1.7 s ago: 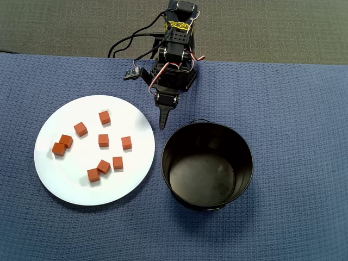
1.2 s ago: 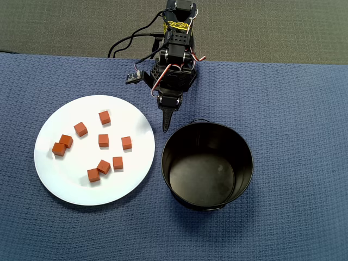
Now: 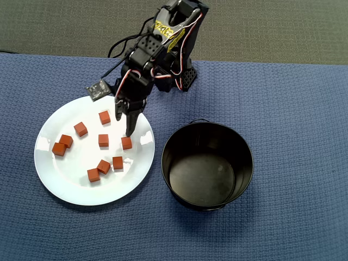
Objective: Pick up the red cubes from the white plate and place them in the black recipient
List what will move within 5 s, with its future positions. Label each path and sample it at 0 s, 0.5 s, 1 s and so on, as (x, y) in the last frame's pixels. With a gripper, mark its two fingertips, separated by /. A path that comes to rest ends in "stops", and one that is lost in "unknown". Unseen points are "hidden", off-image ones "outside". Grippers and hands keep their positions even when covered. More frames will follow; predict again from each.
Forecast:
red cube: (127, 143) (127, 143) (126, 143) (125, 135) (151, 139) (221, 178) (222, 173) (222, 168) stops
red cube: (104, 117) (104, 117) (104, 117) (104, 117) (104, 117) (104, 117) (104, 117) (104, 117) (104, 117) (104, 117) (141, 122)
gripper: (118, 124)/(124, 133) (128, 136)/(132, 146) (126, 140)/(130, 149) (121, 142)/(122, 143) (139, 117)/(139, 117) (189, 137)/(195, 149) (112, 119)/(115, 128) (97, 112)/(102, 123) (97, 114)/(101, 124) (103, 117)/(104, 120) (112, 115)/(112, 117)

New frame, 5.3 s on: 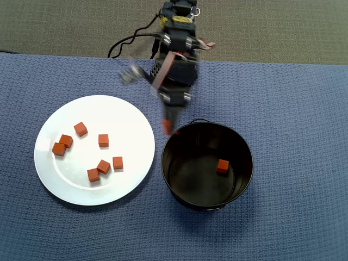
red cube: (169, 127) (223, 182) (221, 183) (221, 183) (221, 183) (221, 183) (217, 184) (217, 189) stops
red cube: (103, 140) (103, 140) (103, 140) (103, 140) (103, 140) (102, 127) (176, 157) (214, 172) stops
gripper: (166, 128)/(166, 130) (130, 125)/(137, 140) (102, 129)/(103, 143) (101, 136)/(100, 147) (102, 137)/(101, 144) (93, 132)/(93, 134) (173, 136)/(176, 145) (107, 120)/(108, 130) (96, 121)/(93, 135) (76, 120)/(86, 131) (71, 127)/(78, 135)

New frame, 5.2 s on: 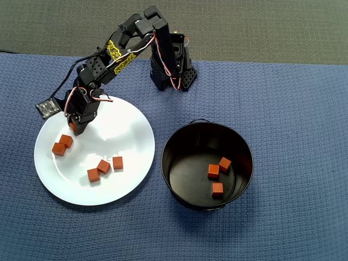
red cube: (217, 189) (217, 189) (218, 189) (219, 190) (219, 190) (219, 190) (219, 190) (220, 189) (223, 187) (226, 185) (226, 185)
red cube: (75, 127) (117, 131) (185, 164) (207, 198) stops
red cube: (118, 163) (118, 163) (118, 163) (118, 163) (118, 163) (118, 163) (115, 160) (129, 162) (171, 173) (213, 184) (213, 184)
gripper: (70, 129)/(71, 130) (101, 121)/(101, 123) (174, 132)/(183, 145) (90, 128)/(91, 139) (110, 146)/(111, 158) (118, 157)/(119, 168) (119, 159)/(120, 166) (111, 141)/(111, 143) (181, 139)/(185, 146) (118, 129)/(119, 141) (107, 136)/(117, 147)

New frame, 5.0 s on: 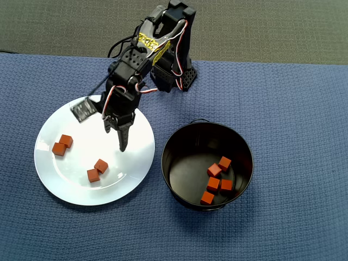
red cube: (101, 166) (101, 166) (101, 166) (100, 165) (111, 160) (169, 150) (205, 180) stops
red cube: (94, 175) (94, 175) (94, 175) (94, 175) (94, 175) (94, 175) (94, 175) (94, 175) (93, 174) (92, 168) (90, 162)
gripper: (108, 136)/(117, 148) (105, 143)/(117, 151) (101, 152)/(112, 160) (92, 165)/(101, 171) (96, 161)/(97, 162) (155, 145)/(156, 146) (115, 149)/(125, 159) (81, 161)/(91, 171) (89, 170)/(96, 179) (88, 174)/(92, 181) (89, 171)/(89, 173)

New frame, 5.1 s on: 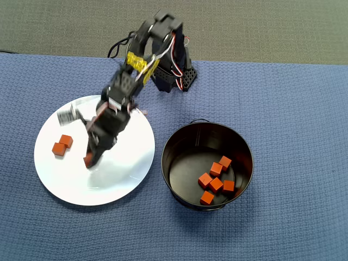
red cube: (207, 198) (207, 198) (214, 197) (217, 196) (217, 196) (217, 196) (217, 196) (217, 196) (217, 196) (221, 194) (223, 193)
red cube: (90, 160) (142, 140) (175, 180) (188, 196) stops
red cube: (66, 141) (66, 141) (66, 141) (66, 141) (66, 141) (65, 141) (67, 135) (99, 134) (169, 166) (203, 192) (203, 195)
gripper: (86, 163)/(87, 164) (142, 144)/(143, 145) (117, 138)/(123, 147) (78, 126)/(87, 139) (70, 132)/(81, 141) (58, 135)/(69, 145) (50, 137)/(52, 139) (86, 135)/(87, 136) (159, 153)/(161, 156) (95, 139)/(102, 149) (63, 140)/(70, 152)

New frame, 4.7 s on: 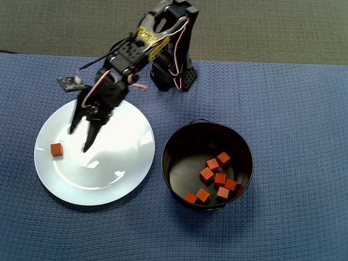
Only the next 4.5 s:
red cube: (207, 175) (207, 175) (207, 175) (207, 175) (207, 175) (205, 172) (203, 169) stops
red cube: (57, 150) (57, 150) (57, 150) (58, 147) (63, 136) (137, 160) (210, 187) (209, 187) stops
gripper: (69, 137)/(78, 149) (61, 141)/(65, 153) (57, 144)/(56, 155) (56, 146)/(55, 149) (52, 134)/(51, 135) (150, 155)/(150, 156) (145, 133)/(145, 139) (136, 128)/(135, 130) (170, 127)/(170, 129) (167, 126)/(167, 126)

